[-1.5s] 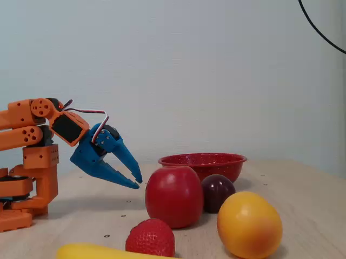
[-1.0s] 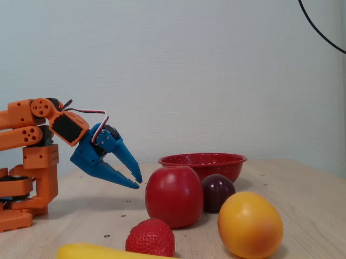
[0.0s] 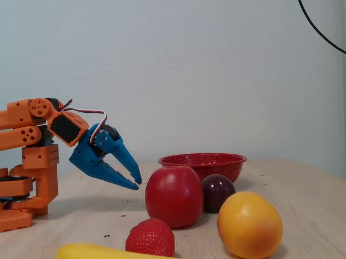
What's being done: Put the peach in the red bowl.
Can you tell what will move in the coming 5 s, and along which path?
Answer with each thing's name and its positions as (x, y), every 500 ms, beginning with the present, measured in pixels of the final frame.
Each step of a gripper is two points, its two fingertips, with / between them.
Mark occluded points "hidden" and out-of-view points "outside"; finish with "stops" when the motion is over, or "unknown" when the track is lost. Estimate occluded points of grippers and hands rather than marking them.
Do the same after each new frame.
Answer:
blue gripper: (137, 188)/(141, 183) (142, 159)/(146, 153) (147, 129)/(152, 124) (158, 112)/(178, 99) (186, 152)/(266, 108) (190, 208)/(289, 163) (203, 237)/(303, 189) (205, 253)/(307, 208) (209, 254)/(311, 208) (216, 251)/(314, 203) (222, 249)/(317, 199)

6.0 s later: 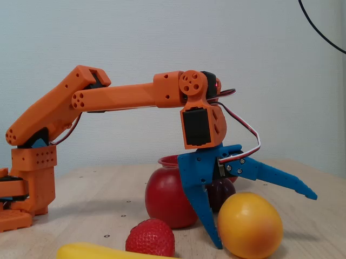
yellow-orange peach: (250, 225) (250, 225) (250, 225) (243, 226) (236, 227) (233, 226) (218, 190) (213, 50) (196, 52) (178, 118) (204, 154)
blue gripper: (221, 248)/(316, 198) (220, 249)/(315, 199) (219, 249)/(315, 200) (214, 252)/(301, 217) (208, 255)/(288, 235) (204, 250)/(279, 236) (191, 214)/(261, 197) (201, 84)/(248, 28) (192, 77)/(219, 34) (168, 135)/(200, 115) (183, 153)/(213, 131)

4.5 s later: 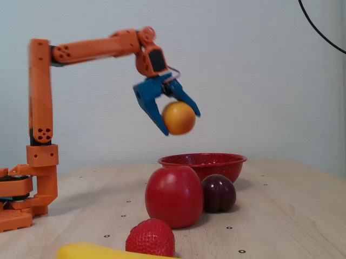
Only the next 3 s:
yellow-orange peach: (178, 118) (204, 154) (216, 166) stops
blue gripper: (168, 135)/(200, 115) (183, 153)/(213, 131) (189, 128)/(199, 120) (165, 119)/(168, 114) (156, 157)/(158, 151) (142, 183)/(144, 178) (138, 188)/(141, 182)

